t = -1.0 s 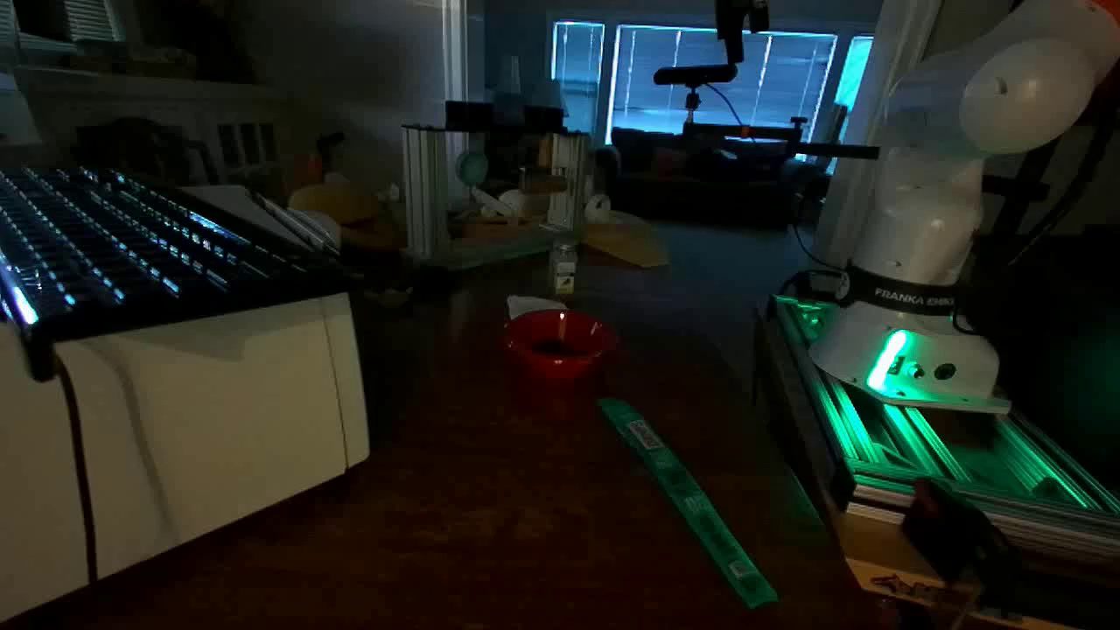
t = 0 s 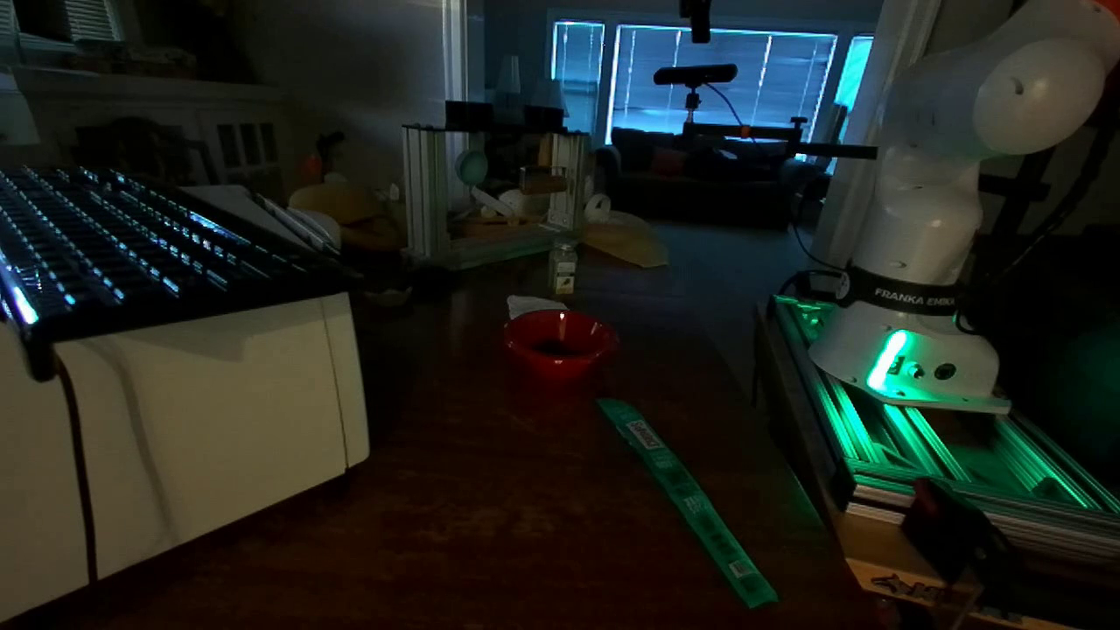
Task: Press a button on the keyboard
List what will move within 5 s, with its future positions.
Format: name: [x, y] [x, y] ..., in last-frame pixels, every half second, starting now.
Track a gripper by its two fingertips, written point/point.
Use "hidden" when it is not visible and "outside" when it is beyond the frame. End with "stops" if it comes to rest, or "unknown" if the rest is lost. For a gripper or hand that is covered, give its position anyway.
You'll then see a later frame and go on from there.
gripper: [701, 43]/outside [656, 44]/outside [600, 58]/[679, 28] [509, 63]/[542, 60] [468, 52]/[470, 52] [429, 66]/[429, 66] [342, 112]/[343, 113] [271, 145]/[271, 145] [227, 178]/[228, 178] [225, 203]/[226, 203] [216, 210]/[216, 210]

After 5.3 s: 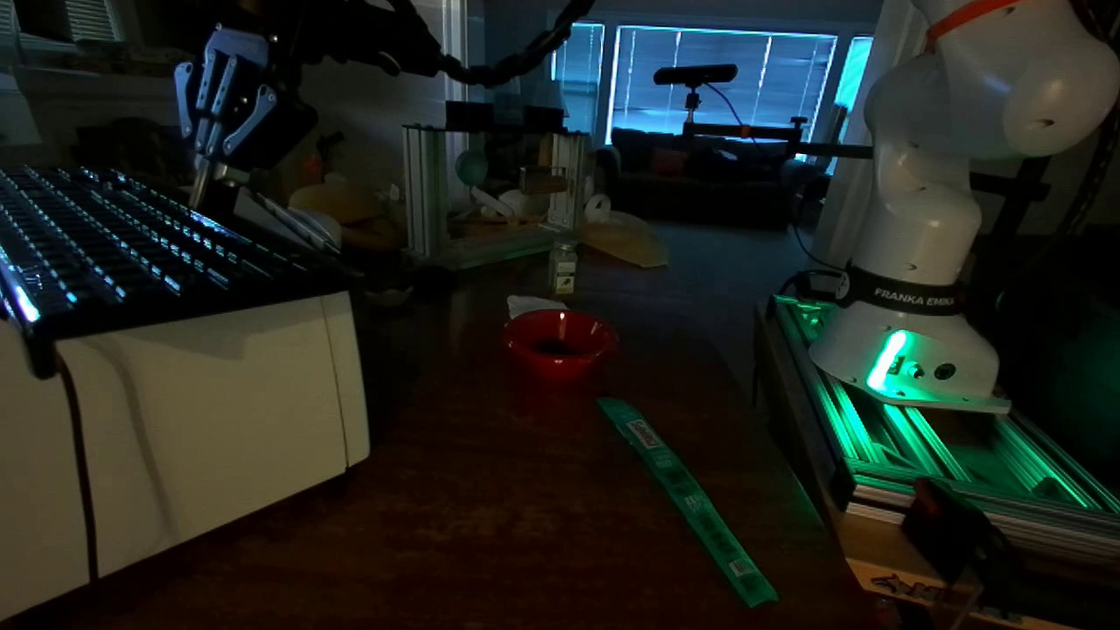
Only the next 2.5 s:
gripper: [210, 215]/[211, 215] [205, 222]/[205, 223] [188, 197]/[189, 198] [199, 112]/[206, 115] [245, 28]/[273, 35] outside

